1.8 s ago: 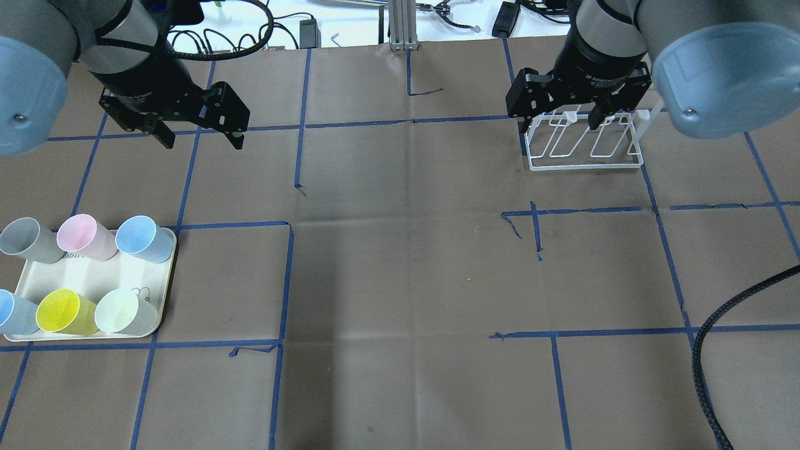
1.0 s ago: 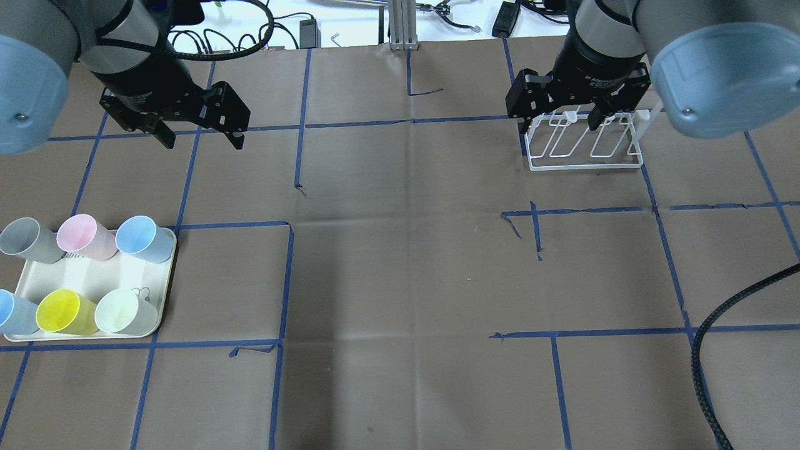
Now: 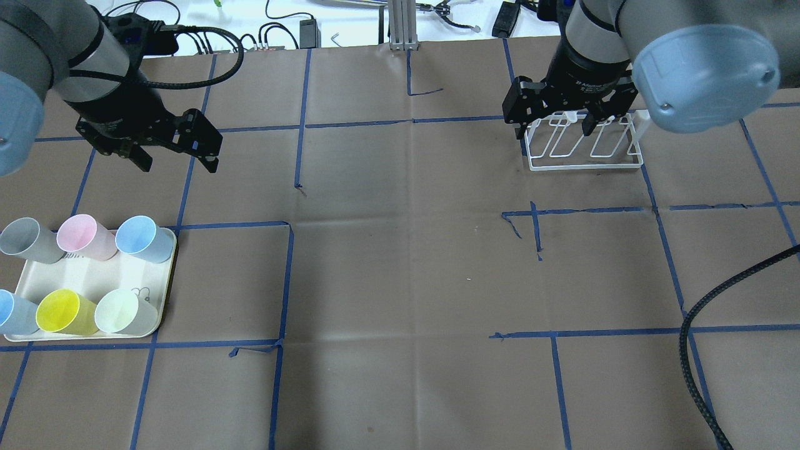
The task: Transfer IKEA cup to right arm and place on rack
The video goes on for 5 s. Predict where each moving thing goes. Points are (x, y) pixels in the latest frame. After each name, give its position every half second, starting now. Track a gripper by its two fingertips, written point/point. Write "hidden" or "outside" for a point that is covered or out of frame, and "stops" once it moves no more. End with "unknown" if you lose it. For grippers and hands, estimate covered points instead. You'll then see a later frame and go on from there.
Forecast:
light blue cup: (145, 239) (145, 239) (145, 239) (145, 239) (145, 239) (145, 241) (138, 238) (120, 229) (92, 204) (115, 156) (151, 104)
robot's left gripper: (154, 167)/(215, 167) (81, 183)/(137, 186) (82, 197)/(134, 197) (112, 212)/(159, 210) (131, 235)/(176, 234) (134, 239)/(177, 238) (148, 238)/(163, 238) (138, 228)/(139, 228) (97, 186)/(98, 186) (100, 141)/(101, 141) (172, 76)/(173, 76)
robot's right gripper: (520, 134)/(581, 132) (520, 135)/(581, 132) (519, 136)/(580, 133) (516, 137)/(576, 135) (513, 139)/(572, 139) (511, 130)/(570, 131) (506, 107)/(563, 110) (491, 75)/(541, 99) (461, 71)/(503, 105) (402, 60)/(436, 100) (392, 84)/(418, 129)

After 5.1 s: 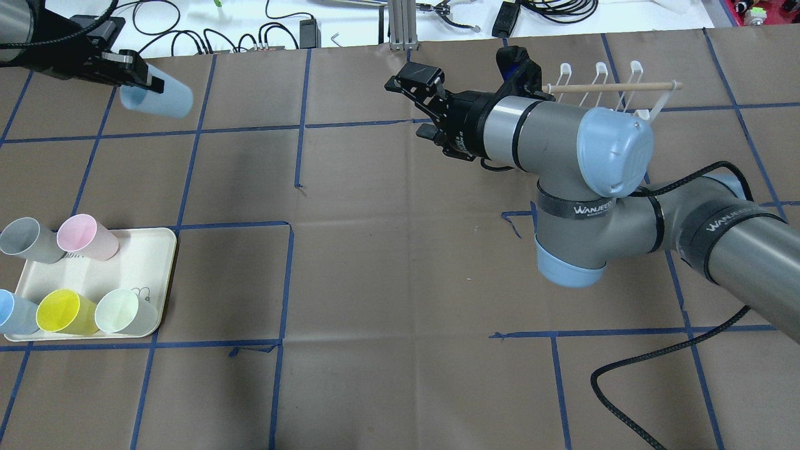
light blue cup: (158, 95) (256, 46) (310, 78) (353, 104) (364, 109) stops
robot's left gripper: (184, 66)/(184, 66) (251, 47)/(251, 47) (304, 88)/(304, 89) (348, 121)/(349, 122) (358, 125)/(358, 126) stops
robot's right gripper: (393, 83)/(416, 130) (396, 85)/(415, 135) (398, 81)/(415, 132) (407, 75)/(414, 131) (416, 72)/(417, 127) (408, 77)/(409, 132) (396, 78)/(395, 133) (385, 73)/(386, 129) (374, 74)/(376, 129) (373, 71)/(374, 127) (369, 78)/(370, 122)

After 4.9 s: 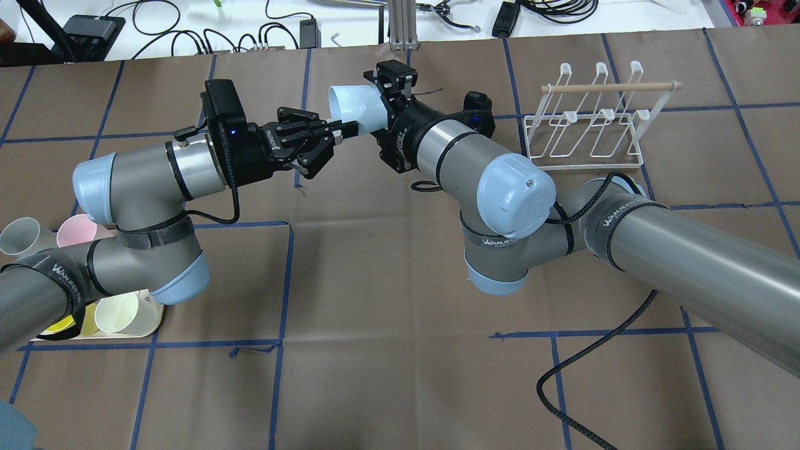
light blue cup: (361, 108) (360, 106) (361, 106) (386, 81) (434, 59) (503, 39) (548, 33) (560, 32) (564, 44) (559, 64) (558, 81)
robot's left gripper: (357, 124)/(357, 125) (354, 120)/(356, 123) (338, 107)/(355, 133) (283, 91)/(306, 122) (247, 78)/(280, 102) (201, 84)/(242, 92) (192, 112)/(238, 114) (182, 137)/(236, 130) (181, 163)/(242, 158) stops
robot's right gripper: (370, 76)/(371, 123) (366, 80)/(368, 119) (367, 80)/(369, 119) (380, 60)/(385, 99) (420, 21)/(442, 49) (486, 12)/(522, 10) (546, 6)/outside (545, 13)/(579, 7) (550, 25)/(582, 19) (546, 45)/(578, 40) (541, 48)/(586, 42)

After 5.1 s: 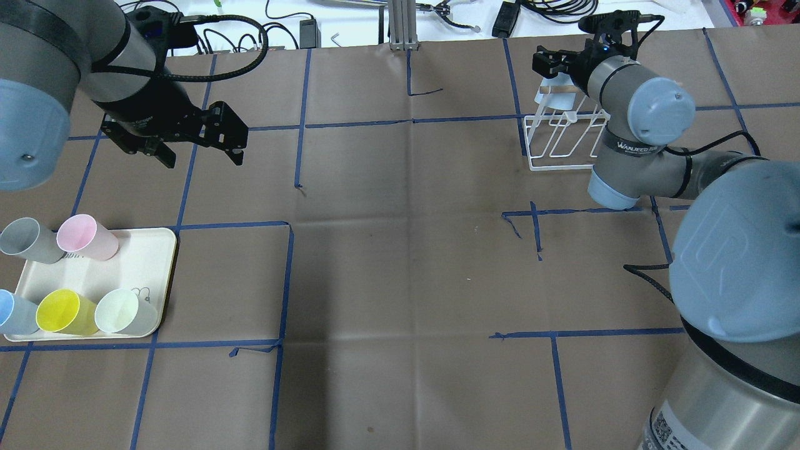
robot's left gripper: (177, 163)/(238, 159) (185, 165)/(245, 162) (185, 165)/(245, 163) (184, 162)/(245, 161) (168, 167)/(228, 169) (104, 208)/(160, 211) (81, 256)/(132, 258) (112, 294)/(160, 294) (117, 317)/(164, 317) (108, 327)/(151, 325) (127, 325)/(139, 325)
robot's right gripper: (541, 47)/(586, 41) (547, 15)/(595, 8) outside (467, 6)/(511, 31) (416, 16)/(458, 51) (392, 15)/(436, 53) (384, 22)/(425, 64) (391, 24)/(424, 74) (393, 17)/(424, 71) (396, 14)/(426, 69) (398, 23)/(428, 77)

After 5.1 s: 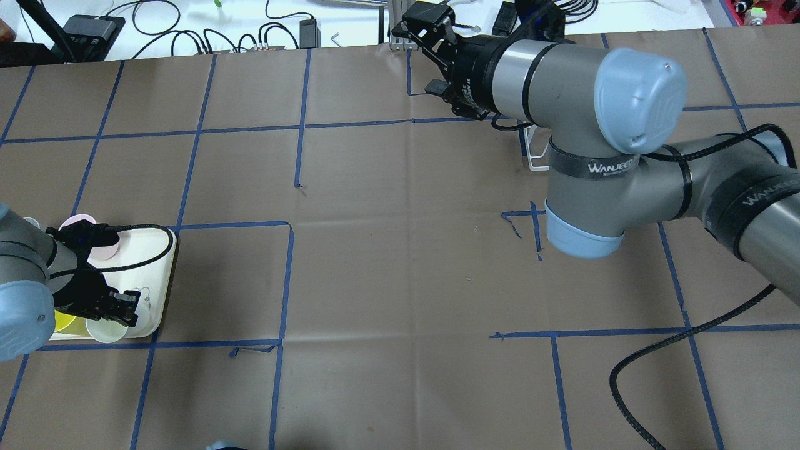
white cup: (118, 319) (112, 277) (93, 229) (123, 146) (204, 52) (284, 25) (332, 57) (368, 75) (376, 80) stops
robot's left gripper: (130, 324)/(137, 323) (125, 283)/(127, 283) (94, 213)/(96, 213) (128, 140)/(129, 140) (212, 41)/(213, 41) (286, 36)/(286, 36) (331, 82)/(332, 83) (362, 99)/(363, 99) (370, 103)/(371, 104) stops
robot's right gripper: (399, 28)/(428, 81) (411, 57)/(435, 107) (413, 61)/(435, 112) (418, 58)/(440, 109) (441, 43)/(460, 96) (454, 45)/(471, 98) (456, 53)/(471, 105) (446, 57)/(458, 113) (425, 68)/(437, 123) (402, 61)/(416, 116) (387, 52)/(403, 106)

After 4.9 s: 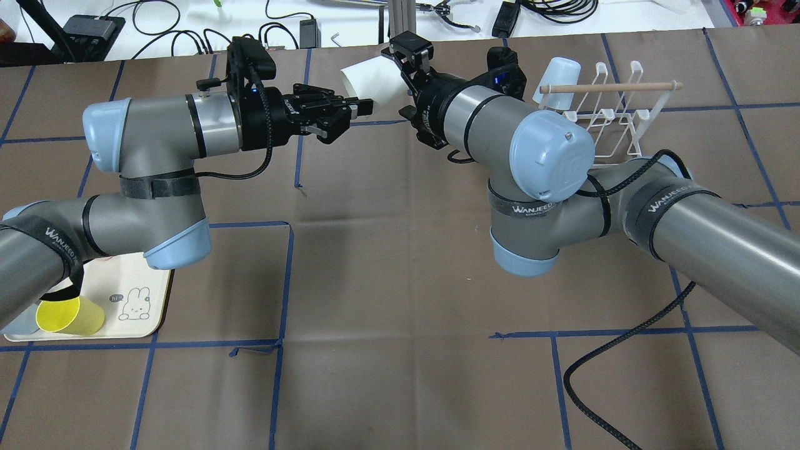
white cup: (378, 81) (377, 81) (376, 81) (374, 81) (383, 76) (398, 66) (417, 55) (503, 26) (607, 4) (626, 15) (638, 22)
robot's left gripper: (370, 104)/(371, 104) (370, 103)/(371, 104) (370, 103)/(371, 103) (369, 100)/(370, 101) (355, 91)/(372, 105) (320, 88)/(347, 110) (252, 96)/(286, 108) (202, 81)/(245, 81) (198, 90)/(251, 89) (173, 121)/(233, 121) (173, 144)/(234, 144)
robot's right gripper: (389, 52)/(404, 107) (379, 48)/(395, 101) (377, 49)/(392, 101) (373, 57)/(385, 95) (372, 56)/(385, 95) (374, 53)/(386, 92) (418, 24)/(437, 58) outside/(539, 1) outside outside (624, 13)/(659, 7)

